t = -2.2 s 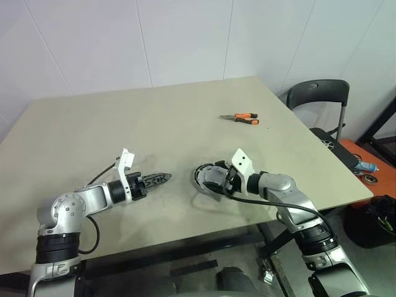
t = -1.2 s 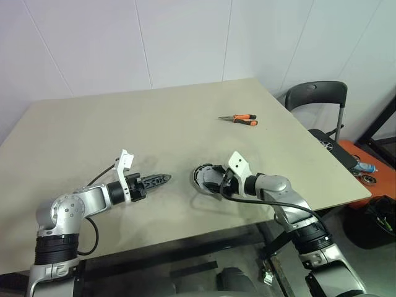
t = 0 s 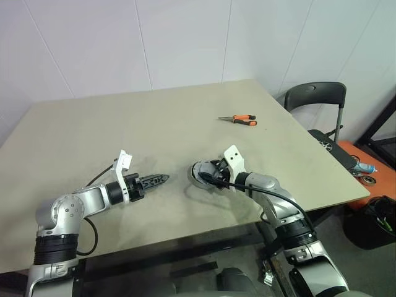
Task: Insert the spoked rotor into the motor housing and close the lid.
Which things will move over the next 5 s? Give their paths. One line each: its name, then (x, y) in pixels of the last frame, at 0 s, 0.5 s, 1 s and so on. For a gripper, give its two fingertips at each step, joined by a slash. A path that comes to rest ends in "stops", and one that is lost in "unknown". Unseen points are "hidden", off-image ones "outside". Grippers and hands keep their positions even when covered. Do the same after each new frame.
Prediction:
left gripper: (170, 176)/(167, 179) (169, 177)/(166, 180) (168, 177)/(166, 180) (170, 178)/(167, 181) (169, 180)/(167, 183) (169, 180)/(166, 183) (169, 180)/(166, 183) (170, 176)/(168, 180) (174, 169)/(172, 172) (178, 161)/(176, 165) (186, 156)/(184, 160)

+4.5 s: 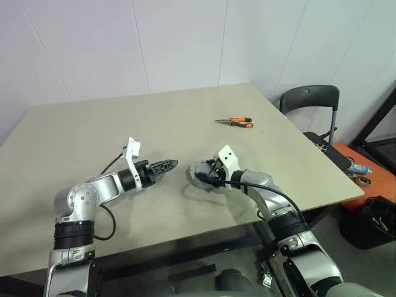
gray round lid: (204, 173) (204, 173) (205, 174) (206, 175) (207, 173) (212, 175) (213, 175) (209, 176) (206, 176) (208, 176) (210, 175)
round motor housing: (202, 176) (202, 176) (204, 177) (204, 177) (206, 176) (211, 177) (213, 178) (208, 178) (205, 179) (207, 179) (210, 178)
left gripper: (178, 161)/(176, 165) (186, 156)/(184, 160) (189, 155)/(187, 159) (189, 157)/(186, 161) (190, 160)/(187, 163) (190, 161)/(187, 165) (192, 162)/(189, 166) (194, 160)/(192, 163) (193, 161)/(191, 165) stops
right gripper: (194, 174)/(205, 161) (194, 174)/(205, 161) (196, 176)/(205, 162) (196, 177)/(205, 163) (198, 174)/(208, 162) (204, 176)/(213, 163) (205, 176)/(215, 163) (200, 179)/(209, 163) (198, 179)/(207, 164) (200, 179)/(208, 164) (203, 175)/(212, 163)

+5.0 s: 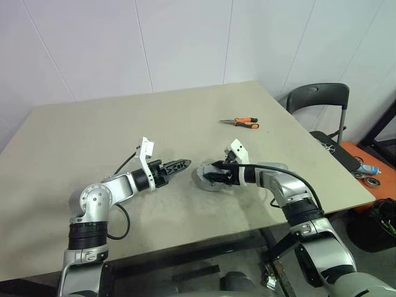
gray round lid: (210, 175) (207, 176) (211, 176) (215, 176) (214, 176) (215, 176) (216, 177) (217, 180) stops
round motor housing: (210, 178) (207, 178) (210, 179) (215, 179) (214, 179) (215, 180) (216, 181) (217, 183) stops
left gripper: (191, 161)/(189, 165) (192, 160)/(189, 164) (193, 162)/(190, 166) (192, 163)/(190, 167) (196, 165)/(193, 169) (211, 173)/(208, 176) (215, 174)/(212, 177) stops
right gripper: (203, 175)/(212, 163) (199, 178)/(208, 163) (203, 178)/(211, 163) (207, 179)/(215, 163) (207, 179)/(214, 163) (207, 179)/(215, 164) (209, 180)/(216, 165) (209, 182)/(218, 168) (209, 184)/(218, 169) (209, 189)/(221, 171) (212, 174)/(223, 161)

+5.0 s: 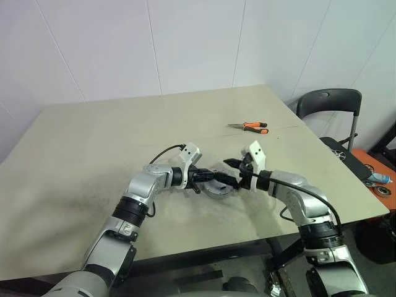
gray round lid: (218, 181) (218, 181) (215, 180) (212, 178) (210, 177) (206, 175) (202, 172) (193, 158) (189, 148) (185, 140) (181, 134)
round motor housing: (218, 185) (218, 185) (215, 183) (212, 181) (210, 180) (206, 178) (202, 176) (194, 161) (189, 152) (186, 144) (182, 139)
left gripper: (216, 175)/(215, 178) (216, 175)/(215, 178) (207, 178)/(206, 181) (198, 181)/(197, 183) (192, 174)/(191, 177) (178, 159)/(176, 162) (164, 143)/(162, 148) (158, 162)/(155, 167) (155, 151)/(153, 160) (152, 138)/(152, 150) (164, 139)/(164, 153)
right gripper: (212, 174)/(223, 161) (233, 179)/(236, 183) (220, 183)/(226, 189) (214, 181)/(219, 188) (207, 177)/(213, 186) (205, 171)/(210, 181) (203, 166)/(207, 177) (196, 151)/(199, 162) (191, 140)/(194, 152) (187, 132)/(191, 144) (184, 126)/(187, 139)

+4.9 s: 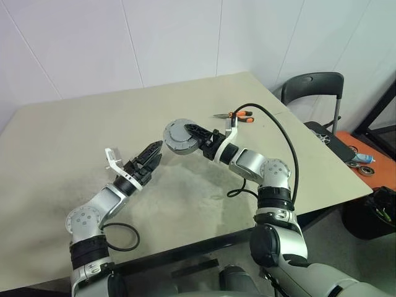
gray round lid: (181, 134) (181, 134) (180, 135) (180, 136) (181, 138) (175, 139) (140, 140) (105, 142) (71, 158) (57, 173) (53, 176)
round motor housing: (182, 139) (181, 138) (181, 139) (181, 140) (182, 142) (176, 143) (141, 144) (107, 145) (73, 161) (60, 175) (57, 179)
left gripper: (163, 140)/(162, 154) (171, 132)/(170, 148) (180, 129)/(178, 145) (181, 127)/(179, 143) (181, 128)/(179, 142) (173, 129)/(173, 143) (138, 130)/(138, 144) (102, 132)/(104, 146) (67, 148)/(71, 161) (58, 163)/(60, 175) outside
right gripper: (184, 126)/(187, 139) (183, 125)/(187, 139) (183, 126)/(187, 140) (183, 127)/(186, 141) (183, 129)/(186, 143) (183, 130)/(187, 144) (182, 132)/(187, 145) (181, 134)/(187, 146) (179, 137)/(186, 147) (178, 142)/(186, 152) (178, 145)/(186, 154)

